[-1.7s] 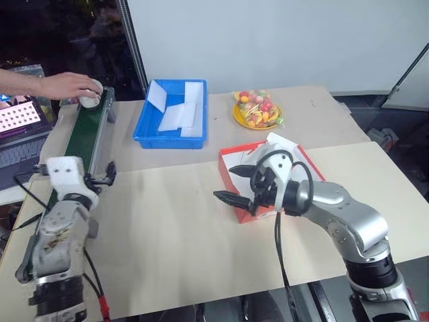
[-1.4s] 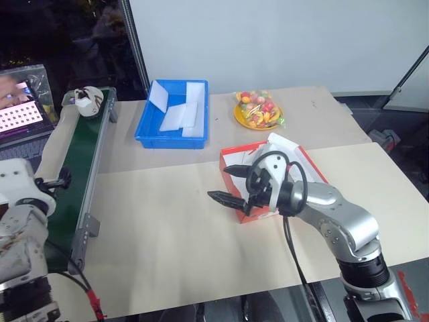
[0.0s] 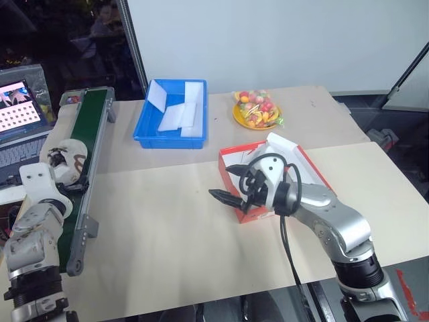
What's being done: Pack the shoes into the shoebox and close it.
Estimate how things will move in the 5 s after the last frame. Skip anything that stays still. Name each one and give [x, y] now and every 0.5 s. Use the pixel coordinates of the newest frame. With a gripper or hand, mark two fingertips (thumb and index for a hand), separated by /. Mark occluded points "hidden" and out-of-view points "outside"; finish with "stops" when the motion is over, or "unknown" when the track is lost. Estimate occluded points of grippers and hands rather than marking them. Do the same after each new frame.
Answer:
white shoe with brown laces: [67, 163] [76, 161] [194, 117] [220, 126] [230, 122] [239, 122] [273, 129] [279, 164] [278, 186] stops
red shoebox with hinged lid: [269, 178] [269, 178] [269, 178] [263, 177] [263, 177] [263, 177] [263, 177] [268, 180] [276, 184] stops
left gripper: [46, 170]/[85, 174] [59, 165]/[87, 170] [173, 130]/[196, 144] [198, 136]/[221, 150] [205, 133]/[231, 147] [202, 137]/[230, 155] [197, 174]/[212, 201] [203, 186]/[214, 216] [214, 187]/[225, 217] [170, 174]/[191, 195] [116, 158]/[148, 166]
right gripper: [208, 191]/[225, 168] [210, 189]/[227, 167] [237, 142]/[228, 124] [235, 137]/[230, 120] [230, 128]/[225, 114] [235, 126]/[232, 116] [266, 133]/[264, 127] [270, 166]/[268, 160] [268, 187]/[265, 181] [254, 189]/[255, 178] [240, 191]/[246, 174]

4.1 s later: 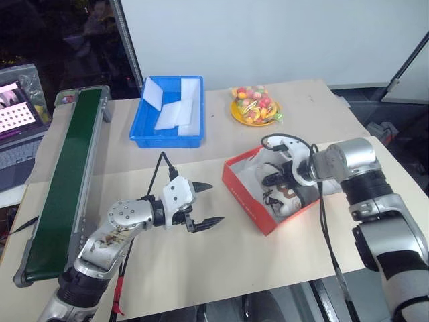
white shoe with brown laces: hidden hidden [83, 96] [79, 106] [73, 125] [66, 147] [63, 160] [66, 160] [80, 125] [127, 131] [174, 137]
left gripper: [214, 187]/[225, 217] [160, 171]/[182, 189] [105, 155]/[140, 160] [65, 158]/[107, 157] [46, 165]/[89, 163] [36, 169]/[78, 167] [37, 170]/[76, 169] [43, 169]/[77, 169] [63, 135]/[92, 138] [109, 137]/[134, 141] [156, 140]/[175, 145]
right gripper: [265, 187]/[262, 181] [251, 189]/[253, 177] [237, 192]/[244, 173] [227, 191]/[237, 170] [225, 188]/[235, 168] [225, 189]/[235, 169] [225, 189]/[235, 169] [226, 188]/[236, 168] [224, 180]/[233, 160] [220, 166]/[222, 147] [217, 152]/[211, 133]

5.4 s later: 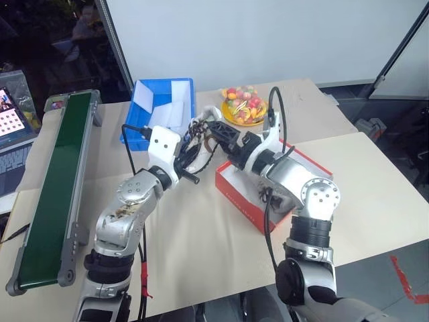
white shoe with brown laces: [202, 140] [198, 137] [198, 140] [203, 144] [201, 143] [203, 139] [214, 144] [234, 165] [255, 186] [259, 192] [257, 194]
left gripper: [184, 141]/[200, 146] [180, 139]/[197, 145] [179, 140]/[196, 147] [184, 142]/[201, 149] [182, 144]/[199, 149] [186, 139]/[202, 147] [193, 141]/[209, 154] [204, 157]/[216, 172] [214, 173]/[223, 190] [218, 177]/[226, 195] [221, 176]/[229, 195]
right gripper: [215, 142]/[207, 123] [214, 138]/[208, 115] [209, 144]/[200, 127] [210, 150]/[202, 135] [212, 154]/[196, 131] [209, 143]/[202, 131] [218, 144]/[214, 137] [238, 163]/[234, 157] [258, 181]/[254, 176] [260, 175]/[257, 169] [255, 153]/[253, 149]

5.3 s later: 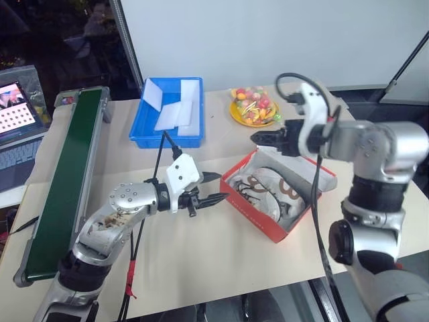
white shoe with brown laces: [280, 191] [281, 191] [278, 182] [273, 177] [252, 173] [239, 170] [239, 169] [238, 168] [237, 167] hidden hidden
white shoe with brown laces: [255, 195] [256, 194] [259, 190] [256, 186] [232, 182] [218, 178] [217, 177] [216, 177] [215, 176] hidden hidden
red shoebox with hinged lid: [275, 191] [276, 190] [273, 183] [267, 178] [251, 174] [242, 171] [243, 169] [245, 160] [238, 158] [226, 172] [226, 172]
left gripper: [222, 176]/[230, 195] [224, 175]/[231, 193] [226, 173]/[232, 192] [226, 171]/[234, 189] [225, 168]/[233, 187] [223, 167]/[232, 185] [223, 165]/[232, 183] [224, 163]/[232, 182] [225, 162]/[233, 181] [222, 160]/[230, 177] [210, 151]/[222, 166]
right gripper: [253, 140]/[251, 136] [336, 216]/[335, 211] [335, 187]/[333, 182] [318, 182]/[317, 178] [278, 193]/[277, 190] [271, 196]/[269, 193] [285, 185]/[283, 182] [284, 170]/[283, 166] [261, 166]/[260, 163] [239, 177]/[238, 174] [241, 182]/[239, 180]
human hand: outside outside [23, 295]/[42, 144] outside outside outside outside [9, 255]/[34, 161] outside outside outside

